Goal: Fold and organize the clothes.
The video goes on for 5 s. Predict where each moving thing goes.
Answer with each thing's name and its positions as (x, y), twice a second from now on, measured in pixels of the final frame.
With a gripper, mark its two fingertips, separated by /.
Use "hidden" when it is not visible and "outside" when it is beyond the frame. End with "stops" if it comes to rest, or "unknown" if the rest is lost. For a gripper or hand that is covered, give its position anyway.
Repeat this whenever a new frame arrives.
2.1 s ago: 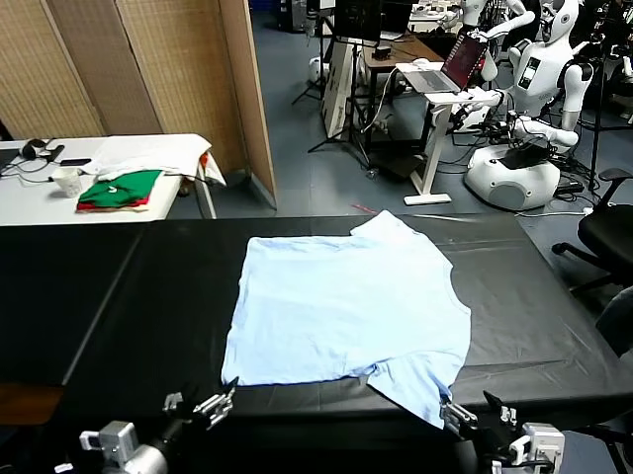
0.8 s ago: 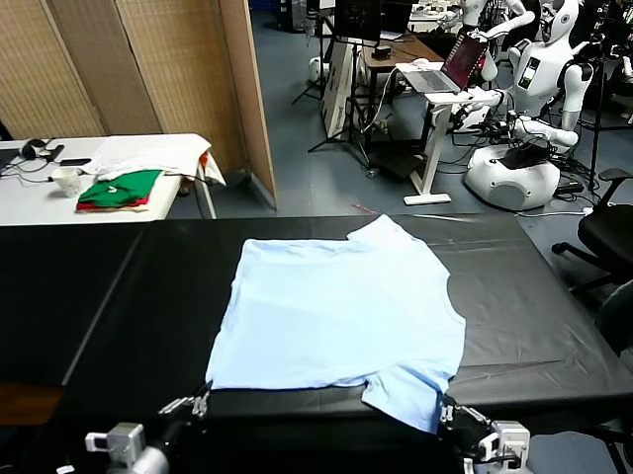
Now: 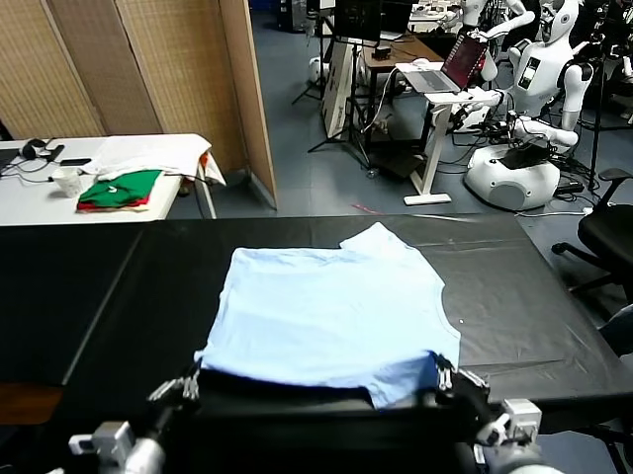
light blue T-shirt: (332, 314) (334, 298) (334, 293) (335, 291) (334, 291) (333, 293) (325, 300) (314, 317) stops
robot's left gripper: (205, 344)/(209, 344) (212, 316)/(216, 316) (219, 302)/(223, 302) (209, 303)/(232, 303) (202, 329)/(238, 328) (210, 337)/(235, 337) (207, 348)/(210, 348) (186, 379)/(193, 379) (153, 369)/(199, 367) (179, 305)/(216, 299) (196, 277)/(228, 273)
robot's right gripper: (424, 327)/(420, 327) (413, 297)/(409, 298) (412, 291)/(409, 291) (439, 304)/(403, 309) (452, 327)/(414, 330) (436, 334)/(429, 334) (425, 347)/(421, 348) (429, 367)/(415, 370) (444, 330)/(402, 340) (421, 265)/(385, 272) (408, 247)/(375, 253)

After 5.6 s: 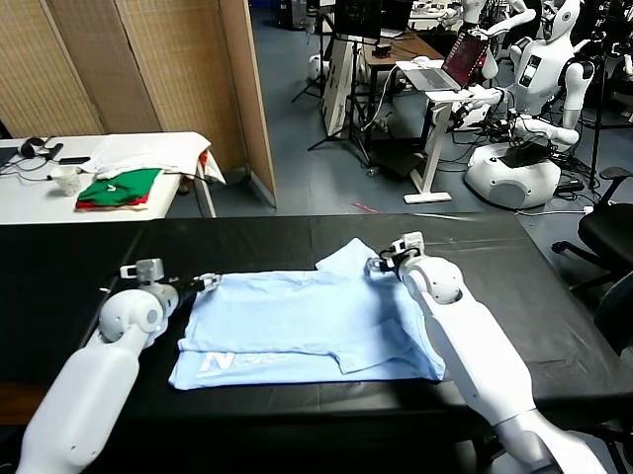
light blue T-shirt: (312, 321) (312, 320) (312, 318) (312, 325) (311, 337) stops
robot's left gripper: (194, 276)/(225, 272) (209, 276)/(212, 276) (203, 268)/(206, 268) (198, 288)/(201, 288) (207, 320)/(210, 321) (198, 332)/(201, 333) (180, 319)/(213, 322) (189, 305)/(224, 303) (190, 310)/(224, 307) (203, 306)/(206, 306) (194, 296)/(212, 297)
robot's right gripper: (388, 251)/(360, 257) (372, 249)/(370, 250) (390, 243)/(387, 244) (406, 276)/(403, 277) (405, 316)/(402, 317) (404, 327)/(401, 328) (432, 308)/(394, 317) (433, 287)/(396, 290) (425, 294)/(394, 295) (414, 294)/(411, 294) (426, 296)/(402, 297)

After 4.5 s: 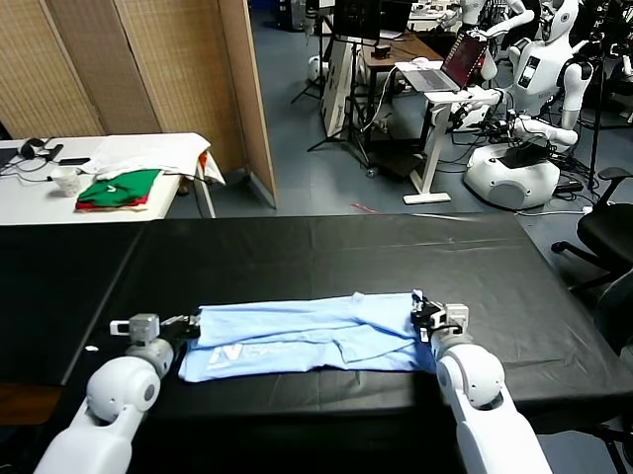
light blue T-shirt: (311, 336) (309, 336) (309, 336) (309, 336) (307, 336) (288, 335) (251, 334) (273, 334) (295, 334) stops
robot's left gripper: (203, 306)/(206, 306) (194, 296)/(212, 297) (176, 314)/(212, 311) (181, 332)/(217, 327) (209, 335)/(215, 334) (166, 321)/(171, 321) (167, 318)/(172, 318) (279, 316)/(284, 316) (332, 318)/(336, 319) (331, 325)/(346, 325) (294, 308)/(327, 304)
robot's right gripper: (414, 294)/(411, 294) (426, 296)/(402, 297) (450, 296)/(410, 299) (449, 303)/(408, 305) (445, 300)/(404, 302) (444, 303)/(403, 306) (444, 310)/(403, 312) (470, 338)/(427, 337) (476, 340)/(431, 338) (458, 339)/(415, 340) (405, 329)/(366, 338)

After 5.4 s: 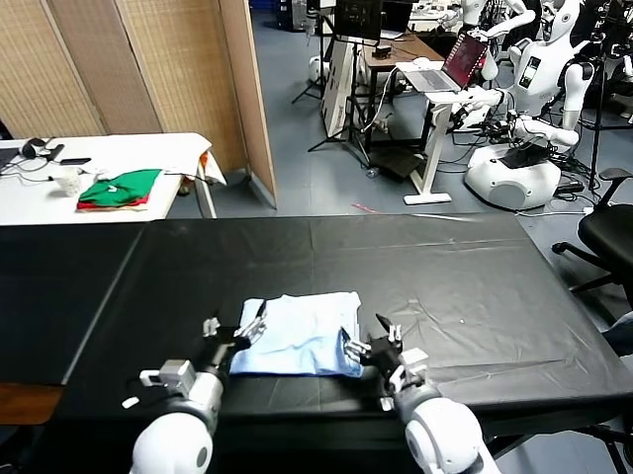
light blue T-shirt: (300, 334) (303, 334) (306, 334) (301, 334) (257, 329) (166, 316) (173, 324) (219, 339) (233, 338) (247, 337) (269, 335)
robot's left gripper: (231, 304)/(268, 303) (232, 318)/(266, 314) (239, 332)/(269, 324) (255, 332)/(260, 330) (209, 310)/(214, 310) (107, 268)/(113, 269) (213, 303)/(217, 304) (253, 306)/(286, 316) (211, 302)/(253, 312) (193, 306)/(237, 313) (193, 308)/(236, 315)
robot's right gripper: (373, 319)/(336, 332) (388, 298)/(350, 306) (405, 290)/(365, 296) (407, 292)/(366, 297) (407, 296)/(367, 302) (403, 306)/(363, 312) (404, 318)/(364, 323) (347, 345)/(313, 347) (291, 352)/(259, 357) (282, 350)/(279, 350) (340, 319)/(337, 319)

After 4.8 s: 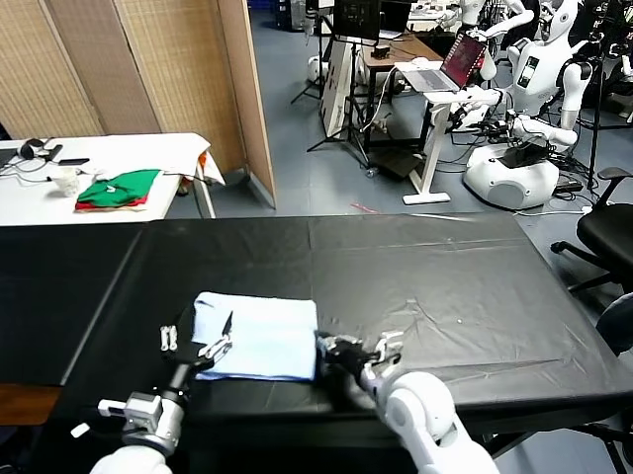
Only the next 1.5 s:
light blue T-shirt: (255, 337) (290, 332) (304, 331) (304, 331)
robot's left gripper: (192, 308)/(236, 314) (192, 315)/(235, 319) (187, 337)/(230, 340) (182, 360)/(226, 362)
robot's right gripper: (310, 332)/(307, 332) (374, 311)/(360, 313) (423, 323)/(384, 329) (467, 351)/(419, 351)

